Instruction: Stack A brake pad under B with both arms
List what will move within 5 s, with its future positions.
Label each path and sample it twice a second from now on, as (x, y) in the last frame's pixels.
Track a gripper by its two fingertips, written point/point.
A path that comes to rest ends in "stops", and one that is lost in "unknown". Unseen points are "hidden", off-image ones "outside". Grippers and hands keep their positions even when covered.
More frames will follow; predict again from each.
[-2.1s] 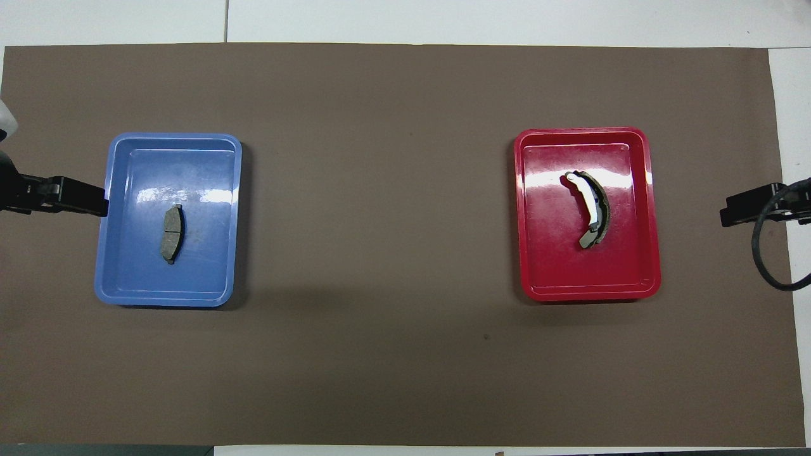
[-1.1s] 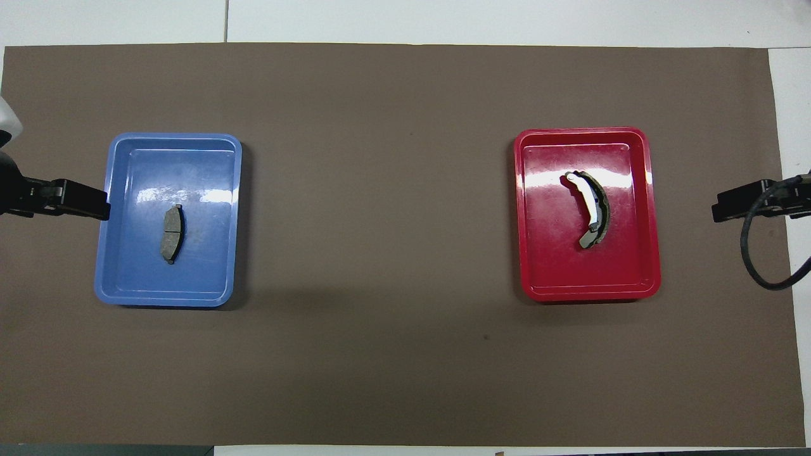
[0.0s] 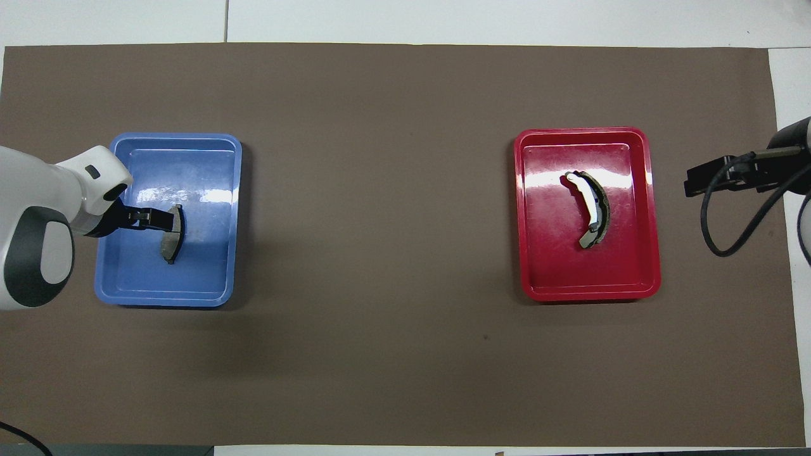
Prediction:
small grey brake pad: (172, 234) (172, 234) (172, 234) (172, 233) (162, 205) (216, 188) (293, 189) hidden hidden hidden hidden
long curved brake shoe: (590, 208) (590, 208) (590, 208) (590, 208) (590, 208) (590, 208) (593, 206) (602, 201) (617, 195) (627, 193) (627, 193)
robot's left gripper: (162, 223)/(111, 221) (188, 235)/(143, 233) (191, 239)/(152, 237) (181, 237)/(162, 236) (168, 210)/(148, 209) (211, 175)/(189, 173) (325, 194)/(303, 194) (405, 214)/(384, 215) (423, 218)/(403, 219) (423, 225)/(405, 225) (428, 217)/(393, 218)
robot's right gripper: (758, 186)/(691, 190) (714, 170)/(654, 175) (655, 181)/(604, 187) (625, 196)/(580, 202) (610, 200)/(571, 205) (603, 203)/(575, 207) (602, 205)/(583, 209) (615, 194)/(595, 197) (628, 193)/(606, 197) (640, 191)/(618, 194) (640, 191)/(618, 194)

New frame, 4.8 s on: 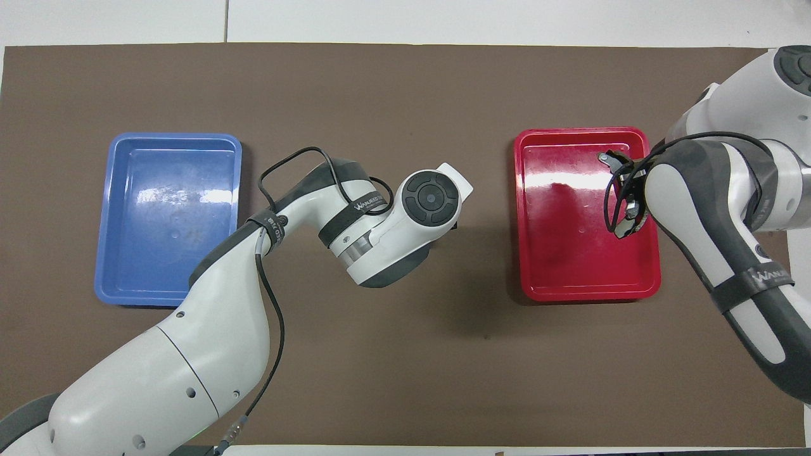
long curved brake shoe: (627, 193) (627, 193) (562, 193) (474, 204) (424, 215) (420, 220) (418, 224) stops
robot's left gripper: (424, 224)/(403, 225) (424, 199)/(378, 202) (327, 174)/(269, 174) (147, 152)/(77, 155) (98, 157)/(25, 161) (100, 165)/(26, 169) (103, 172)/(31, 176) stops
robot's right gripper: (640, 191)/(618, 194) (639, 191)/(617, 195) (590, 191)/(567, 194) (487, 204)/(465, 205) (438, 212)/(418, 213) (433, 218)/(413, 219) (435, 223)/(415, 224) (437, 224)/(413, 226) (475, 202)/(428, 204) (636, 195)/(578, 196) (757, 225)/(691, 225)

